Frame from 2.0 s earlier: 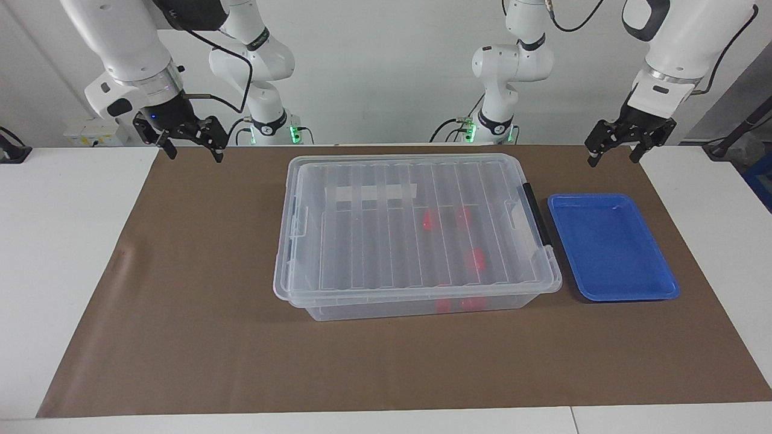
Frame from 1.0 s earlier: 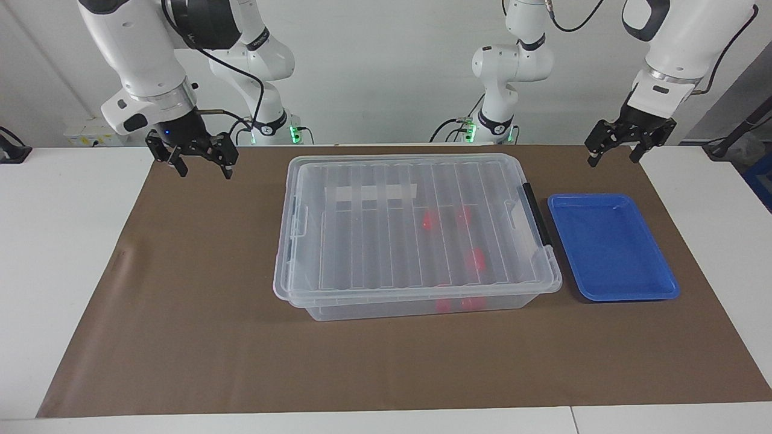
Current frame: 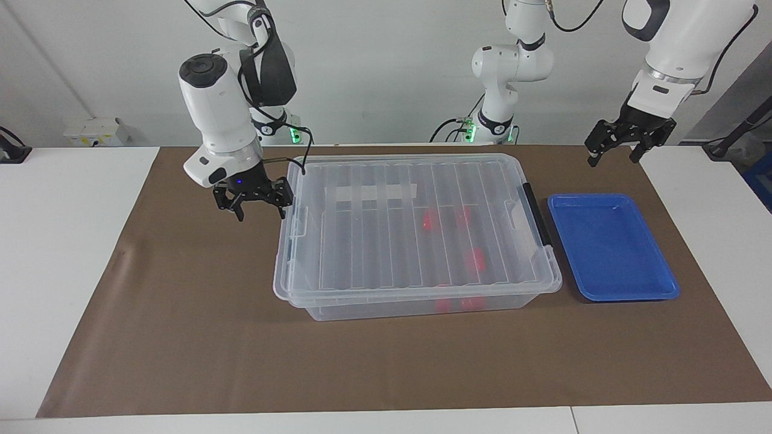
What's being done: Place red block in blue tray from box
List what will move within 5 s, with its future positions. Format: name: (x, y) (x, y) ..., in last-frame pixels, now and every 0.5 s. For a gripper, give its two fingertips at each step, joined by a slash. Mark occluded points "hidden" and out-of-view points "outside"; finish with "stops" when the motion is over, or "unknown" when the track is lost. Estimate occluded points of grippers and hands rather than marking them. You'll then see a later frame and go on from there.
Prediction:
clear plastic box lid: (411, 224) (411, 224) (406, 224) (368, 225) (334, 226) (316, 227) (309, 227) stops
robot's left gripper: (595, 163)/(634, 159) (592, 163)/(631, 160) (590, 164)/(629, 160) (585, 170)/(621, 162) (528, 191)/(559, 181) (494, 233)/(522, 222) (482, 262)/(509, 252) (468, 267)/(497, 258) (469, 262)/(498, 253) (464, 257)/(493, 249) (455, 255)/(484, 247)
robot's right gripper: (243, 218)/(282, 216) (257, 229)/(294, 226) (248, 230)/(285, 229) (212, 226)/(249, 226) (172, 223)/(210, 222) (159, 222)/(197, 221) (154, 221)/(192, 221) (150, 220)/(188, 220) (163, 211)/(203, 213) (171, 183)/(213, 187) (154, 161)/(199, 166)

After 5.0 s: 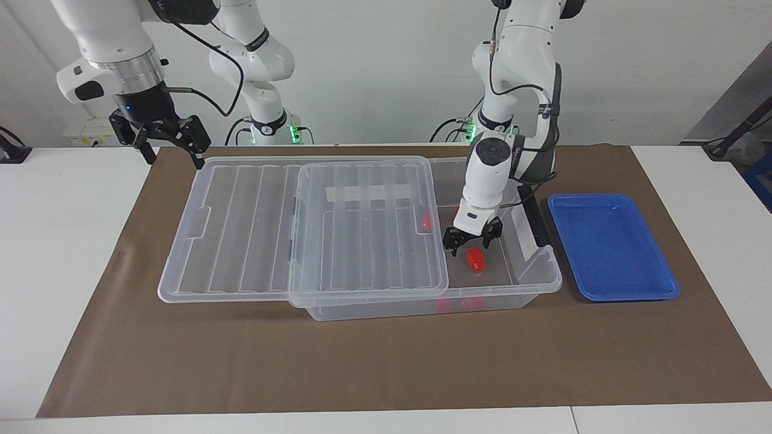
red block: (475, 259) (475, 259) (475, 259) (474, 260) (477, 259) (497, 251) (536, 228) (605, 209) (633, 224) (618, 246) (627, 259)
robot's left gripper: (455, 255)/(484, 248) (458, 256)/(482, 251) (463, 258)/(478, 254) (466, 258)/(477, 256) (467, 258)/(478, 256) (487, 248)/(500, 245) (525, 220)/(540, 217) (597, 201)/(612, 200) (629, 216)/(644, 215) (606, 242)/(619, 241) (617, 256)/(630, 256)
robot's right gripper: (154, 161)/(199, 166) (161, 149)/(205, 155) (163, 147)/(206, 152) (164, 146)/(207, 152) (165, 147)/(208, 153) (165, 147)/(208, 153) (164, 146)/(207, 152) (162, 146)/(204, 152) (149, 158)/(185, 164) (143, 195)/(145, 195) (151, 226)/(152, 227)

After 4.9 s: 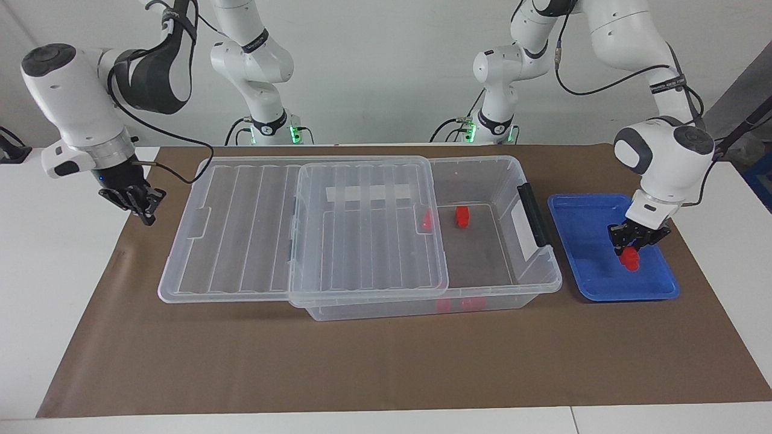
clear plastic box lid: (306, 227) (307, 227) (324, 227) (353, 226) (382, 225) (404, 224) (413, 224) stops
red block: (630, 258) (614, 262) (606, 252) (603, 250) stops
robot's left gripper: (621, 253)/(634, 252) (605, 258)/(617, 257) (598, 247)/(609, 246) (593, 245)/(604, 244) (594, 248)/(605, 247) (591, 248)/(603, 247) (587, 247)/(610, 245) (590, 243)/(622, 242) (601, 232)/(637, 231) (599, 235)/(637, 235) (570, 194)/(608, 194)
robot's right gripper: (150, 221)/(150, 221) (168, 235)/(169, 235) (191, 237)/(192, 237) (228, 234)/(228, 234) (250, 228)/(250, 228) (278, 221)/(278, 221) (282, 220)/(282, 220) (264, 217)/(264, 217) (219, 203)/(242, 206) (185, 168)/(225, 176) (177, 156)/(217, 165)

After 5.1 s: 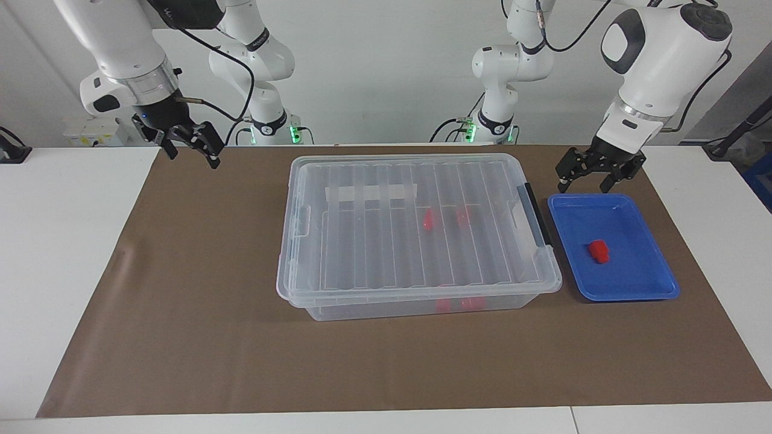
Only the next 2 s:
robot's left gripper: (565, 190)/(604, 190) (567, 179)/(605, 178) (562, 173)/(599, 169) stops

